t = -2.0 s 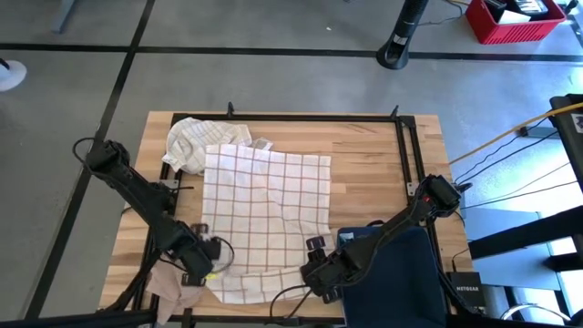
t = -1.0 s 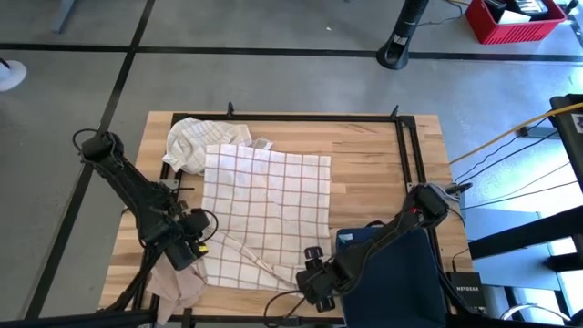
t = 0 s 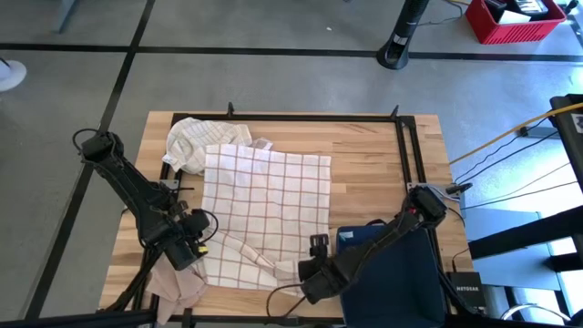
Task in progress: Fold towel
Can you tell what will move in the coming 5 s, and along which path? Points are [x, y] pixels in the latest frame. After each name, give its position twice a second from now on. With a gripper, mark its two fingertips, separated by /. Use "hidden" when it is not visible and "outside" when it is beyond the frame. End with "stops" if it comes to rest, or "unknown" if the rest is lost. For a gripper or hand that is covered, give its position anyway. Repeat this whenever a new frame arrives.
white checkered towel: [264, 220] [264, 220] [264, 218] [264, 214] [264, 207] [263, 205] [263, 202] [262, 197] stops
robot's left gripper: [204, 229]/[204, 229] [205, 230]/[205, 230] [206, 234]/[206, 234] [202, 205]/[202, 205] [204, 182]/[204, 182] [204, 191]/[204, 191] [201, 170]/[201, 170] [204, 159]/[204, 160] [205, 151]/[205, 151] [201, 146]/[201, 146] [206, 142]/[208, 143]
robot's right gripper: [313, 269]/[311, 256] [314, 265]/[312, 256] [312, 262]/[312, 261] [314, 221]/[314, 221] [324, 191]/[324, 191] [325, 190]/[325, 189] [327, 173]/[327, 173] [327, 165]/[327, 165] [330, 166]/[330, 165] [326, 158]/[326, 158] [325, 154]/[326, 153]

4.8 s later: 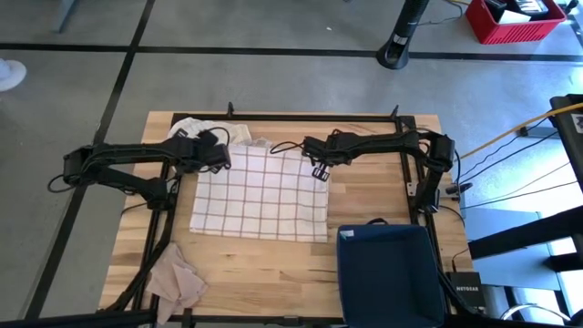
white checkered towel: [261, 193] [261, 193] [262, 193] [264, 199] [270, 218] stops
dark blue fabric bin: [391, 276] [391, 276] [391, 276] [391, 276] [392, 277] [391, 278] [390, 277] [389, 276] [390, 274] [366, 230] [363, 195]
robot's left gripper: [202, 144]/[203, 144] [203, 141]/[209, 147] [213, 189]/[217, 196] [208, 226]/[212, 232] [210, 267]/[213, 273] [223, 232]/[227, 239] [232, 213]/[236, 219] stops
robot's right gripper: [326, 155]/[326, 155] [324, 156]/[329, 148] [301, 204]/[302, 194] [304, 235]/[303, 224] [315, 264]/[312, 253] [304, 256]/[302, 245] [326, 237]/[324, 224] [364, 233]/[364, 221] [367, 226]/[367, 225] [367, 182]/[367, 181] [377, 121]/[377, 121]

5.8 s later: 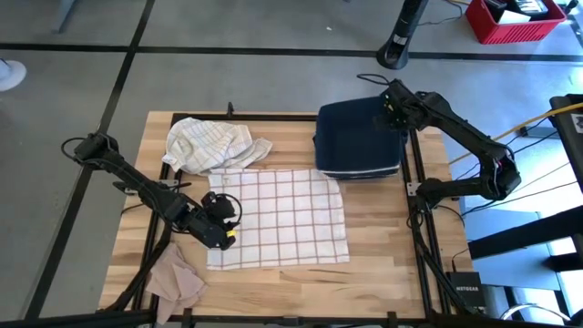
white checkered towel: [277, 219] [277, 219] [277, 219] [275, 224] [271, 231] [272, 234] [282, 242] [282, 241] [282, 238] [279, 239] [277, 240]
dark blue fabric bin: [359, 138] [362, 140] [364, 141] [364, 141] [362, 141] [363, 143] [369, 149] [369, 147] [368, 139] stops
robot's left gripper: [236, 216]/[240, 223] [239, 219]/[242, 227] [237, 240]/[239, 247] [228, 257]/[231, 264] [225, 262]/[227, 269] [229, 257]/[231, 264] [228, 259]/[230, 266] [231, 254]/[233, 261] [230, 255]/[232, 263] [226, 258]/[228, 266] [225, 245]/[228, 252]
robot's right gripper: [394, 123]/[398, 123] [384, 123]/[393, 119] [339, 210]/[340, 200] [341, 186]/[345, 176] [335, 229]/[335, 218] [335, 262]/[333, 252] [348, 283]/[346, 272] [349, 212]/[351, 201] [342, 181]/[344, 171] [334, 202]/[335, 192] [338, 249]/[337, 238]

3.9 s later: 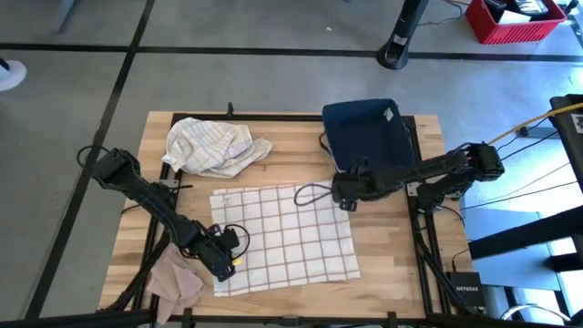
white checkered towel: [282, 238] [280, 239] [277, 240] [283, 243] [292, 248] [292, 248] [292, 248] [292, 248] [292, 247] [292, 245] [290, 237]
robot's left gripper: [231, 255]/[233, 262] [226, 259]/[229, 266] [225, 247]/[228, 254] [226, 241]/[228, 248] [234, 239]/[235, 249] [232, 236]/[231, 249] [230, 238]/[230, 249] [230, 238]/[229, 249] [227, 241]/[227, 244] [229, 241]/[229, 241] [227, 238]/[227, 238]
robot's right gripper: [342, 183]/[345, 174] [338, 186]/[340, 176] [334, 245]/[333, 235] [350, 267]/[350, 256] [348, 261]/[347, 249] [347, 251]/[347, 237] [346, 251]/[346, 237] [353, 252]/[353, 238] [354, 246]/[354, 241] [353, 243]/[353, 242] [351, 229]/[351, 229]

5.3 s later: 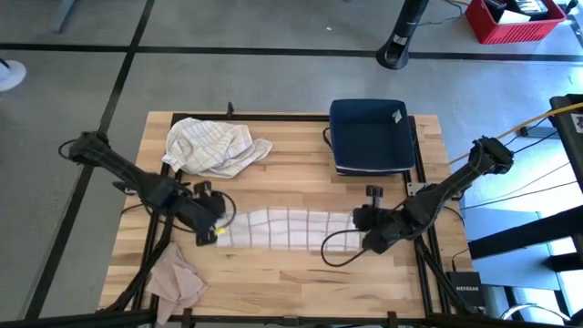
white checkered towel: [289, 229] [288, 190] [289, 218] [289, 235] stops
robot's left gripper: [223, 216]/[223, 216] [227, 181]/[227, 181] [224, 235]/[224, 235] [224, 256]/[224, 258] [221, 258]/[221, 266] [224, 223]/[226, 230] [237, 222]/[239, 229] [293, 217]/[293, 224] [326, 228]/[326, 235] stops
robot's right gripper: [352, 214]/[353, 214] [349, 179]/[349, 179] [352, 232]/[352, 232] [354, 254]/[353, 249] [358, 260]/[357, 247] [346, 237]/[347, 226] [344, 237]/[345, 226] [355, 235]/[361, 225] [354, 237]/[364, 232] [348, 239]/[357, 236] [346, 236]/[351, 234]

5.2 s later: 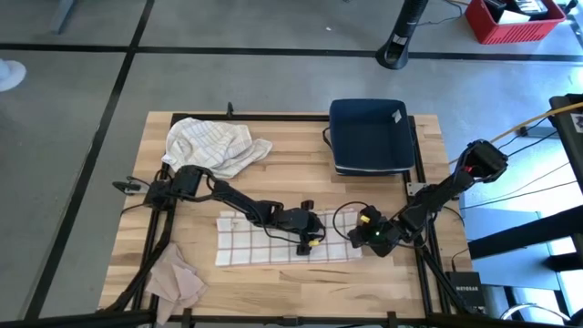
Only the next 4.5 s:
white checkered towel: [289, 237] [286, 236] [284, 235] [281, 234] [275, 233] [271, 234] [270, 235] [264, 235] [260, 236] [255, 237]
robot's left gripper: [324, 229]/[323, 237] [323, 229]/[323, 237] [318, 228]/[317, 236] [299, 229]/[300, 236] [302, 229]/[303, 236] [287, 228]/[287, 236] [260, 237]/[262, 244] [269, 232]/[271, 239] [233, 249]/[235, 256] [232, 250]/[235, 256]
robot's right gripper: [348, 233]/[349, 233] [337, 234]/[338, 234] [332, 225]/[332, 225] [329, 223]/[329, 223] [309, 219]/[309, 219] [303, 220]/[304, 219] [300, 221]/[300, 221] [267, 230]/[268, 229] [264, 231]/[265, 230] [253, 234]/[253, 233]

